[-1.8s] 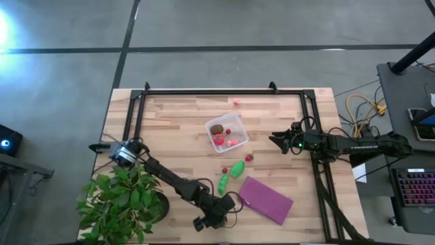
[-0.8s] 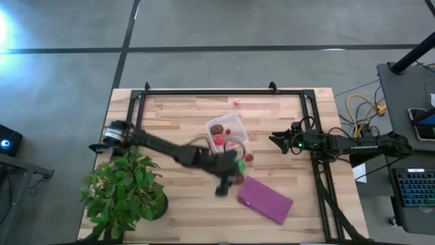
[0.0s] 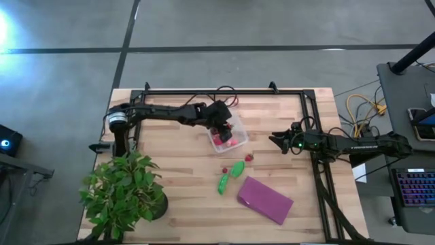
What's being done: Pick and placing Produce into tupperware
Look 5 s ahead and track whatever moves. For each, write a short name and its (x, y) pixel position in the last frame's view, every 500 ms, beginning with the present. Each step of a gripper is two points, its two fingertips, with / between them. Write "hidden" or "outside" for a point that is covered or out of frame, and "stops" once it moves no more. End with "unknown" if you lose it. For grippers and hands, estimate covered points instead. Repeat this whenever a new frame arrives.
left gripper: (226, 135)/(230, 124) (230, 111)/(232, 100) (235, 105)/(230, 96) (236, 105)/(231, 97) (237, 105)/(232, 97) (238, 104)/(232, 98) (238, 104)/(233, 98) (237, 103)/(233, 99) (237, 103)/(233, 99) (238, 100)/(235, 95) (240, 99)/(236, 94)

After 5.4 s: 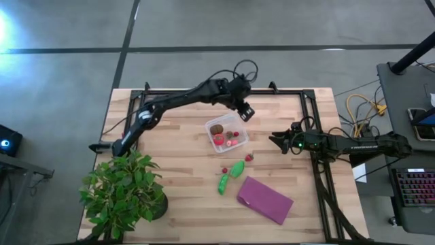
left gripper: (242, 109)/(238, 104) (232, 131)/(230, 125) (228, 133)/(226, 128) (228, 134)/(226, 128) (229, 135)/(228, 128) (235, 134)/(234, 126) (238, 150)/(240, 142) (232, 170)/(236, 161) (239, 167)/(243, 158) (245, 163)/(248, 153) (247, 163)/(250, 153)

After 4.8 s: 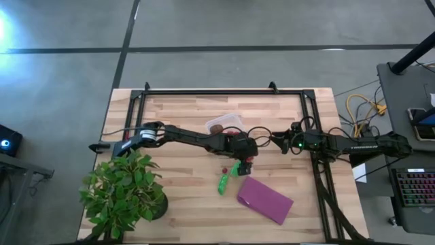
left gripper: (247, 163)/(250, 152) (247, 163)/(249, 153) (246, 163)/(249, 153) (246, 163)/(249, 154) (247, 163)/(249, 155) (247, 162)/(249, 154) (247, 161)/(249, 154) (247, 161)/(249, 154) (245, 155)/(247, 148) (233, 143)/(234, 136) (227, 135)/(229, 126)

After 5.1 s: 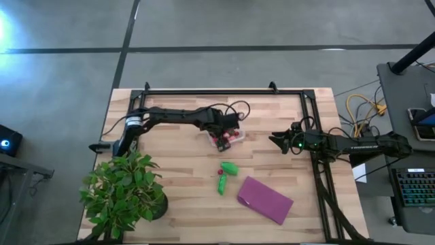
dark red cherry: (220, 172) (220, 172) hidden hidden hidden hidden hidden hidden (232, 135) stops
left gripper: (226, 133)/(228, 124) (214, 156)/(217, 147) (217, 175)/(222, 167) (218, 175)/(222, 169) (218, 175)/(221, 170) (219, 171)/(221, 166) (222, 153)/(224, 148) (220, 150)/(224, 144) (211, 187)/(220, 180) (213, 185)/(222, 178) (214, 184)/(221, 178)

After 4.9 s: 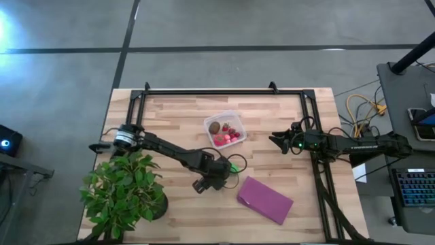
left gripper: (214, 184)/(222, 178) (215, 183)/(221, 178) (219, 161)/(225, 157) (223, 137)/(229, 131) (220, 149)/(230, 143) (223, 170)/(234, 161) (225, 173)/(235, 164) (227, 172)/(233, 164) (229, 166)/(235, 158) (233, 147)/(238, 138) (231, 135)/(235, 125)

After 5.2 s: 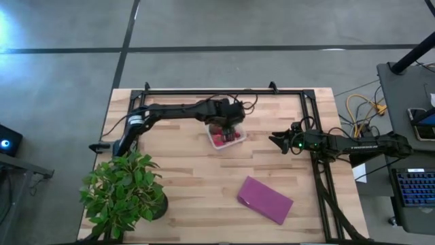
left gripper: (228, 131)/(232, 122) (226, 133)/(233, 123) (237, 141)/(241, 128) (245, 148)/(245, 133) (229, 147)/(233, 133) (206, 146)/(212, 133) (189, 147)/(195, 134) (171, 148)/(179, 135) (166, 151)/(173, 139) (168, 155)/(174, 144) (169, 158)/(175, 147)

